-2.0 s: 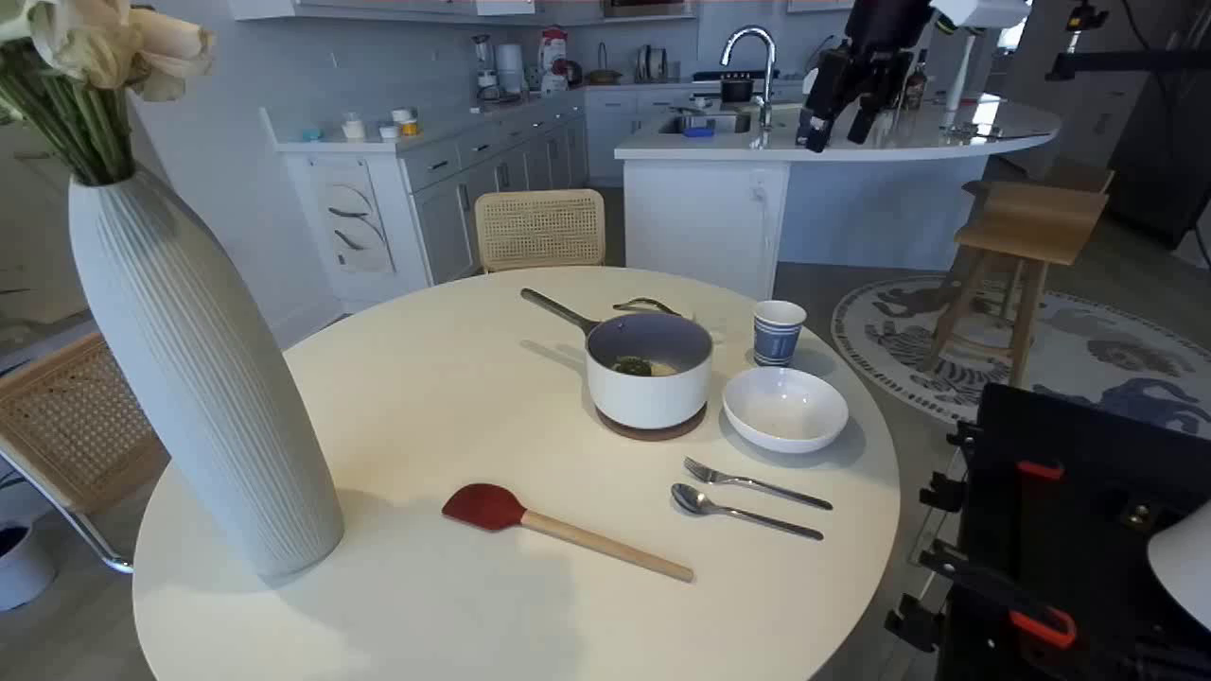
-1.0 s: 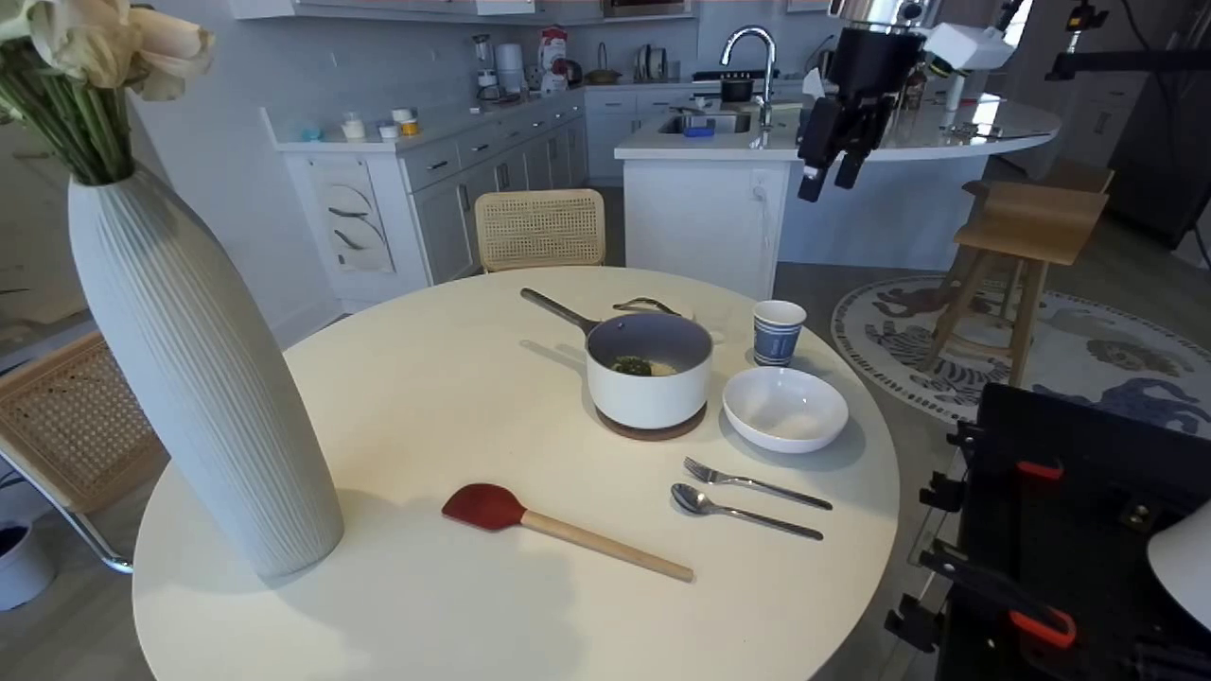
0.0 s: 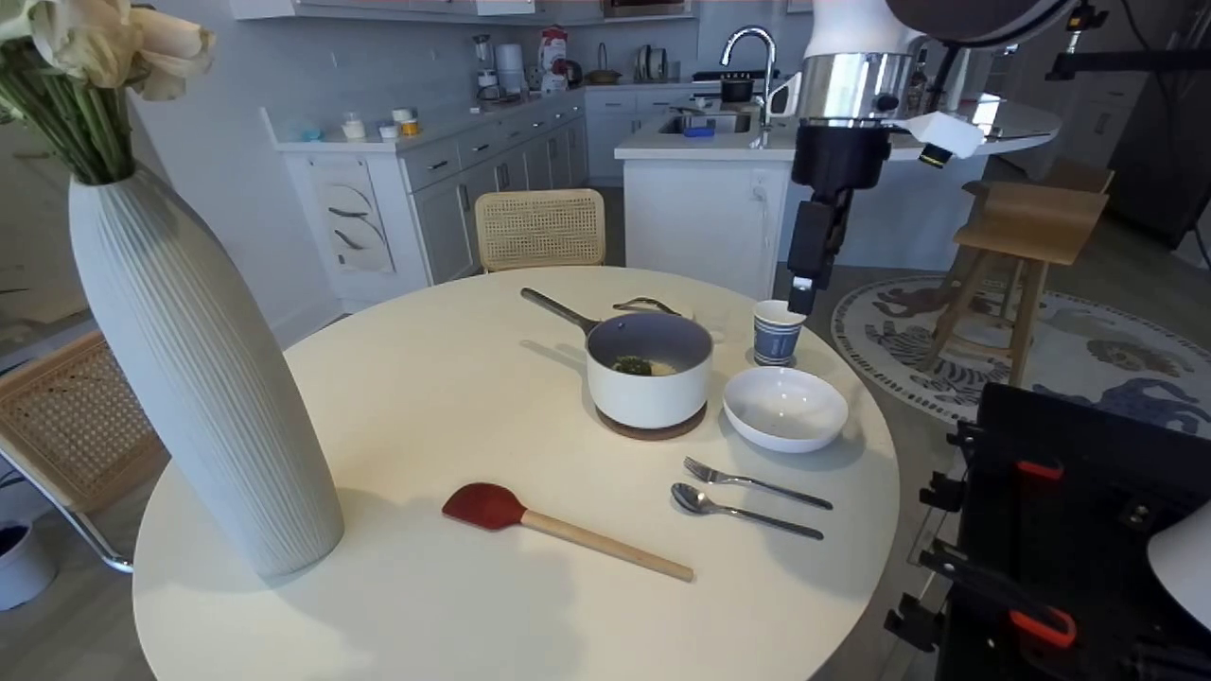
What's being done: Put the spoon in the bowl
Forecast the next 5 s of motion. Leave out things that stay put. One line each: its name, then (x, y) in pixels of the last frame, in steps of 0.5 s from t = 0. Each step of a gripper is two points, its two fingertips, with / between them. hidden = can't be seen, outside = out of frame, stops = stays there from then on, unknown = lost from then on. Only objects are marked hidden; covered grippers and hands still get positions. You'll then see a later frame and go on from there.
gripper: (814, 288)/(799, 310) (796, 341)/(785, 373) (780, 391)/(776, 426) (753, 426)/(750, 472) (745, 456)/(743, 508) (749, 468)/(745, 520) (739, 471)/(733, 524) (730, 485)/(723, 540) (727, 497)/(721, 544) (716, 507)/(713, 523) (711, 508)/(710, 517)

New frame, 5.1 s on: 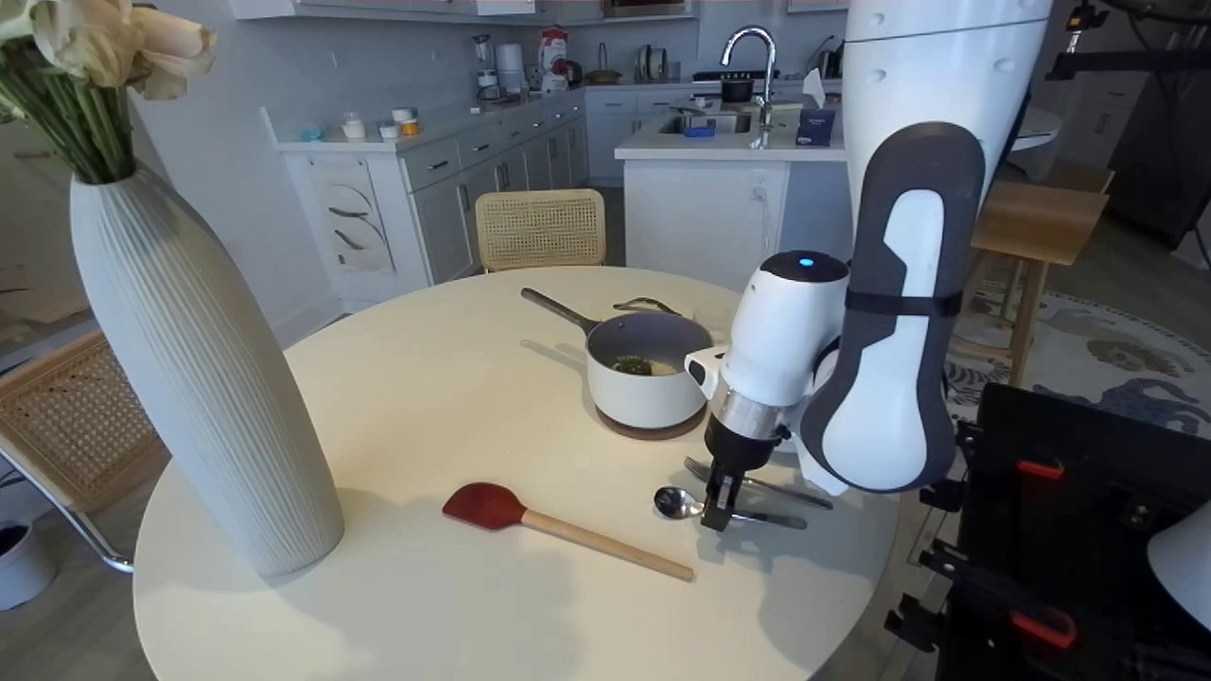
metal spoon: (725, 511) (719, 509) (719, 509) (719, 509) (719, 509) (719, 509) (719, 509) (716, 506) (710, 503) (703, 485) (720, 456)
gripper: (711, 507)/(709, 516) (697, 473)/(694, 482) (700, 452)/(694, 462) (720, 466)/(705, 502) (728, 470)/(709, 512) (721, 482)/(705, 523) (717, 490)/(705, 528) (706, 497)/(702, 509) (693, 498)/(692, 502) (692, 488)/(690, 492) (690, 441)/(688, 445)

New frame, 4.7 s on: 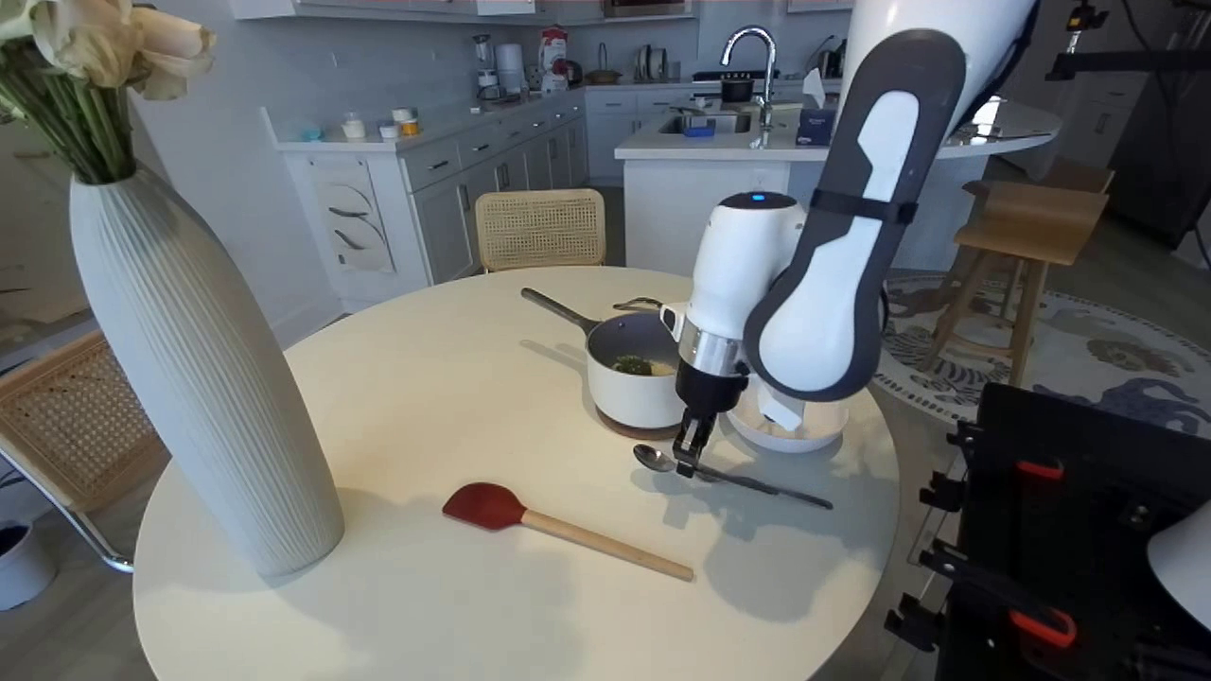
metal spoon: (700, 471) (737, 443) (774, 414) (807, 402) (824, 410) (820, 428) (812, 432) (802, 429) stops
gripper: (687, 466)/(685, 469) (708, 431)/(706, 434) (757, 412)/(755, 415) (796, 399)/(794, 402) (815, 416)/(813, 419) (807, 431)/(805, 434) (803, 427)/(794, 439) (798, 408)/(777, 438) (780, 389)/(758, 422) (773, 383)/(754, 419) (763, 379)/(746, 420)

